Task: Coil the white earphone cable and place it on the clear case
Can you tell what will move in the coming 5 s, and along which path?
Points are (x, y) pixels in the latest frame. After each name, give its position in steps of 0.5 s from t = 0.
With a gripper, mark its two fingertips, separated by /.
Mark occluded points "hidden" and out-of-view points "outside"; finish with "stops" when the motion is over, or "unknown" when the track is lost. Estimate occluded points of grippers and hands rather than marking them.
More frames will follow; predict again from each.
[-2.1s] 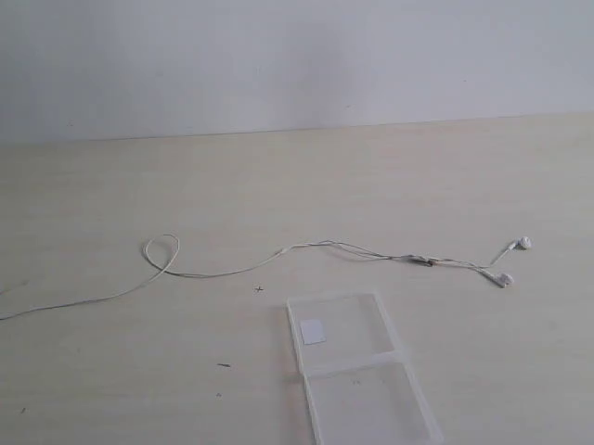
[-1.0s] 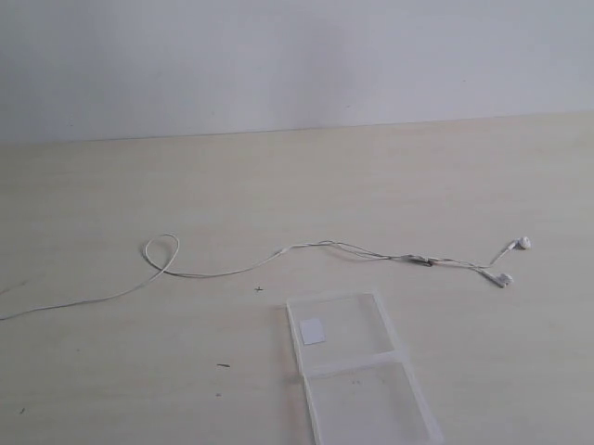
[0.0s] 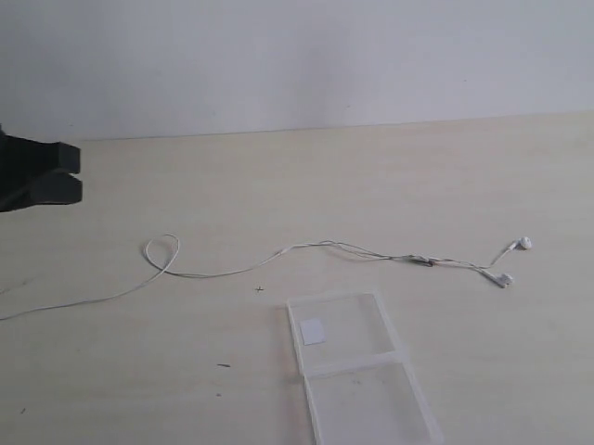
white earphone cable: (278, 262) (278, 262) (278, 262) (278, 262) (278, 262) (278, 262) (278, 262) (278, 262) (278, 259) (264, 216) (221, 158)
robot's left gripper: (84, 194)/(85, 193) (159, 224)/(193, 219) (168, 236)/(202, 232) (165, 246)/(198, 243) (184, 238)/(217, 240) (174, 244)/(207, 248) (167, 249)/(199, 256) (175, 248)/(190, 251) (181, 253)/(182, 253) (156, 128)/(157, 128) outside

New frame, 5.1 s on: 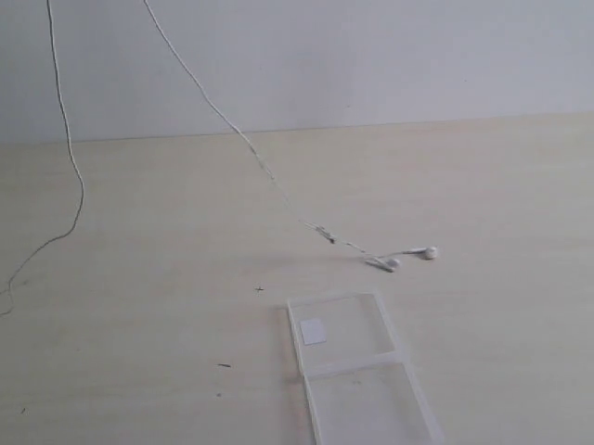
white earphone cable: (211, 146) (128, 167) (115, 185) (110, 178) (90, 202) (79, 215) (76, 217) (93, 182) (131, 188) (123, 212) (115, 213)
robot's right gripper: outside outside outside outside outside outside (554, 26)/(555, 26) (351, 71)/(351, 71) (188, 110)/(214, 76) (94, 166)/(145, 107) (48, 205)/(112, 131)

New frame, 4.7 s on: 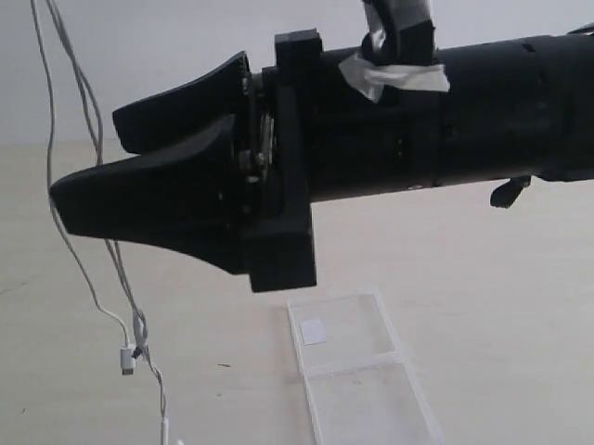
white earphone cable: (104, 221) (122, 208) (129, 210) (118, 218) (123, 223) (120, 217) (127, 233) (186, 198) (204, 168) (188, 143) (179, 143)
robot's right gripper: (50, 204)/(109, 130) (43, 150)/(113, 84) (46, 152)/(114, 98) (58, 142)/(84, 121) (45, 152)/(85, 120) (51, 145)/(70, 130) (69, 146)/(71, 145) (142, 120)/(144, 119) (152, 35)/(154, 34) outside outside

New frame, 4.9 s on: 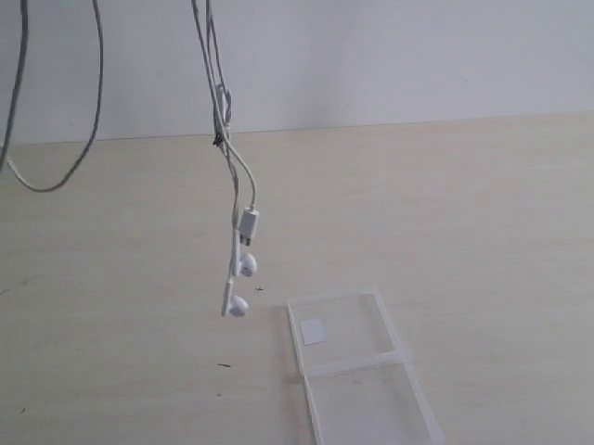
white earphone cable: (168, 138) (224, 162) (261, 203) (265, 215) (228, 177) (178, 163) (125, 155) (101, 142) (97, 126) stops
robot's left gripper: outside outside/(6, 230) (12, 106)/(60, 137) (23, 76)/(70, 103) (41, 20)/(83, 45) (79, 99)/(120, 153) (94, 107)/(138, 147) (117, 119)/(159, 149) (119, 111)/(161, 140) (121, 106)/(157, 128) (97, 171)/(128, 210)
robot's right gripper: outside outside (232, 54)/(234, 52) (254, 139)/(255, 137) (216, 53)/(218, 52) (129, 10)/(132, 10) outside outside outside outside outside

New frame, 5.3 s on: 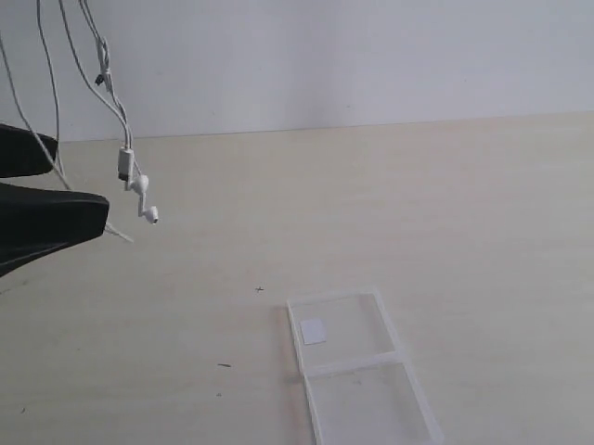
white earphone cable: (92, 117) (107, 133) (106, 126) (101, 118) (101, 127) (95, 120) (95, 121) (95, 123) (96, 128) stops
robot's left gripper: (58, 157)/(105, 217) (10, 98)/(80, 145) (46, 80)/(115, 120) (70, 73)/(136, 110) (102, 47)/(160, 98) (91, 79)/(149, 123) (48, 54)/(116, 96) (48, 57)/(126, 106) (67, 58)/(145, 107) (115, 58)/(183, 108) (126, 63)/(185, 107)

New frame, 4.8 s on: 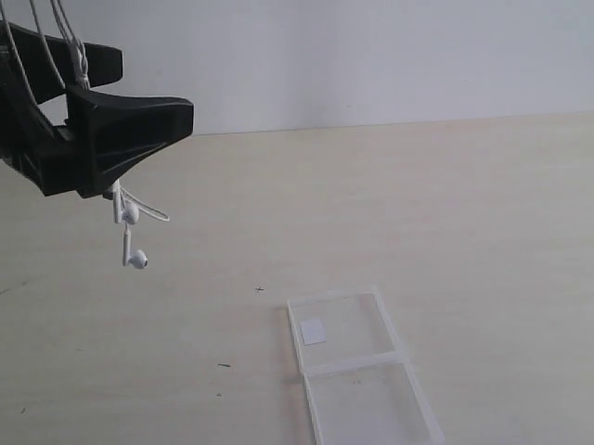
white earphone cable: (93, 130) (94, 134) (97, 127) (98, 116) (95, 116) (88, 115) (90, 101) (99, 97) (110, 104) (124, 111) (121, 124)
robot's left gripper: (123, 60)/(189, 111) (139, 72)/(168, 94) (123, 72)/(162, 91) (127, 76)/(147, 85) (135, 80)/(137, 81) (119, 64)/(120, 64) (116, 70)/(117, 70) (106, 59)/(107, 60) (110, 62)/(111, 63) (119, 80)/(120, 80) (103, 65)/(104, 65)
robot's right gripper: outside outside outside outside outside outside outside (203, 45)/(205, 45) (218, 96)/(220, 96) (209, 151)/(211, 150) (167, 169)/(240, 151)

